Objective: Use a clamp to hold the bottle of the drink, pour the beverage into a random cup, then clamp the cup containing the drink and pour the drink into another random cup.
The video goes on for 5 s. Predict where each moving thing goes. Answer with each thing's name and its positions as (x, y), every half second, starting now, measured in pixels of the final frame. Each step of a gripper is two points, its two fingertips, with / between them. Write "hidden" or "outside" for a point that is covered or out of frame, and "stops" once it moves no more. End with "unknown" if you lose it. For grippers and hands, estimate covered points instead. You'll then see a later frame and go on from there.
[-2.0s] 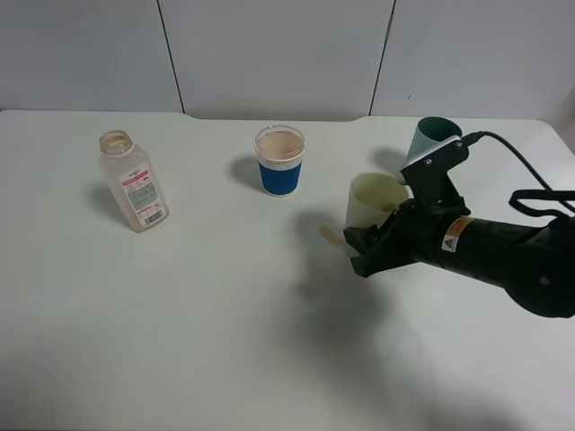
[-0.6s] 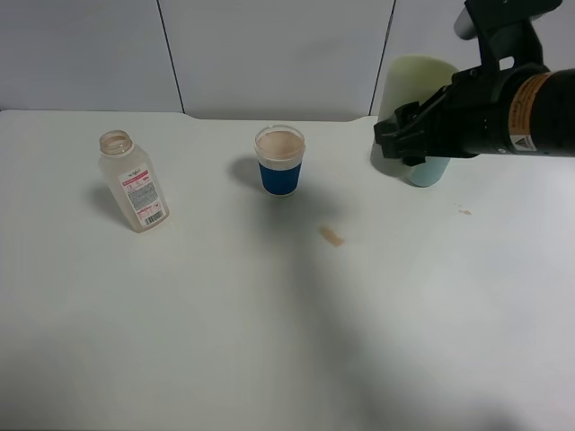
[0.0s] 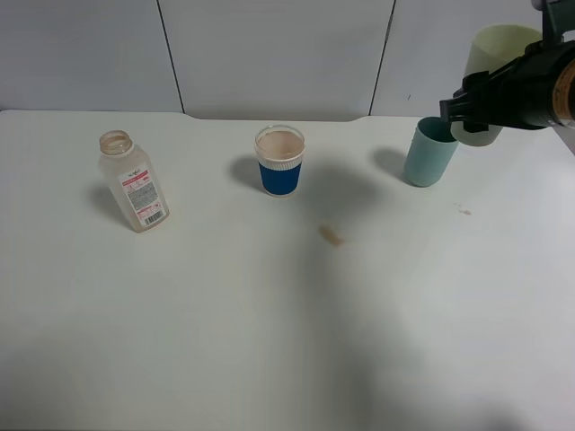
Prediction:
pale green cup: (493, 84) (434, 71) (376, 64) (334, 74) (332, 71) (330, 67) (325, 69) (325, 69) (327, 68) (328, 66) (329, 64)
black robot gripper: (442, 110)/(463, 83) (388, 96)/(406, 69) (336, 89)/(351, 63) (297, 106)/(308, 79) (297, 116)/(303, 84) (301, 119)/(302, 86) (301, 135)/(297, 102) (312, 142)/(302, 110) (324, 140)/(310, 112) (331, 140)/(315, 114) (337, 138)/(320, 112)

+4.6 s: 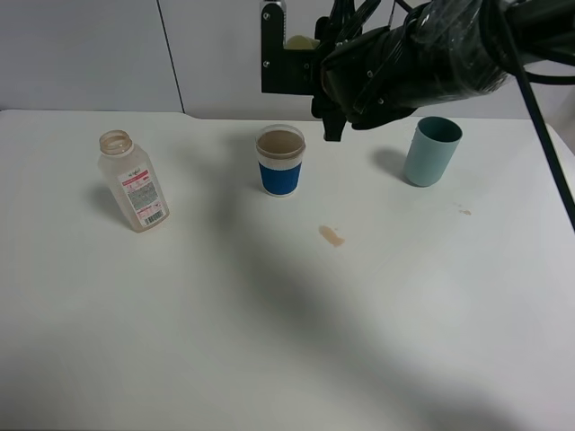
pale green cup: (329, 66) (329, 63) (330, 62) (330, 62) (330, 62) (331, 62) (333, 62) (335, 63) (337, 64) (318, 41) (241, 43)
black robot gripper: (332, 140)/(316, 114) (338, 138)/(321, 112) (342, 136)/(324, 110) (344, 135)/(325, 111) (350, 134)/(330, 112) (358, 131)/(337, 112) (367, 125)/(346, 111) (343, 119)/(333, 101) (297, 115)/(304, 86) (267, 70)/(284, 41) (209, 70)/(221, 33)

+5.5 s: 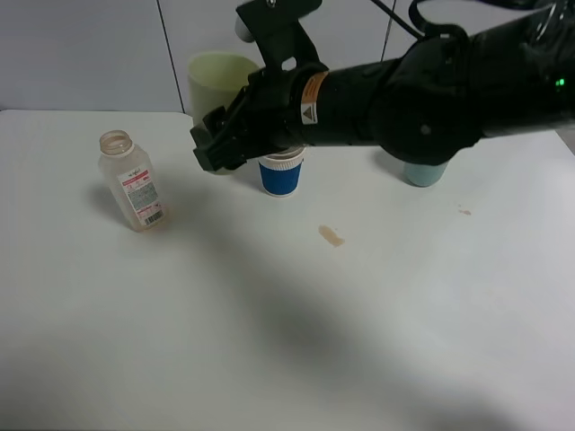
pale green cup: (226, 111) (237, 172) (234, 197) (232, 217) stops
black robot gripper: (199, 162)/(193, 133) (220, 227)/(211, 197) (224, 254)/(214, 222) (227, 275)/(215, 242) (225, 273)/(213, 240) (230, 271)/(216, 237) (230, 273)/(216, 239) (231, 277)/(215, 246) (237, 274)/(216, 248) (260, 234)/(231, 205) (312, 153)/(278, 118)

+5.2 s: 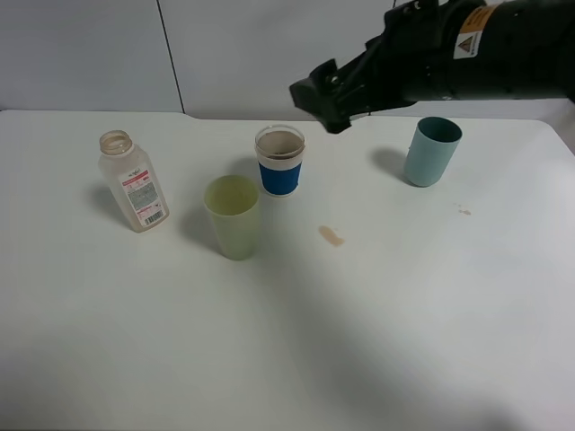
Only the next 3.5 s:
black robot gripper: (329, 127)/(293, 91) (430, 91)/(403, 71) outside outside outside outside outside outside

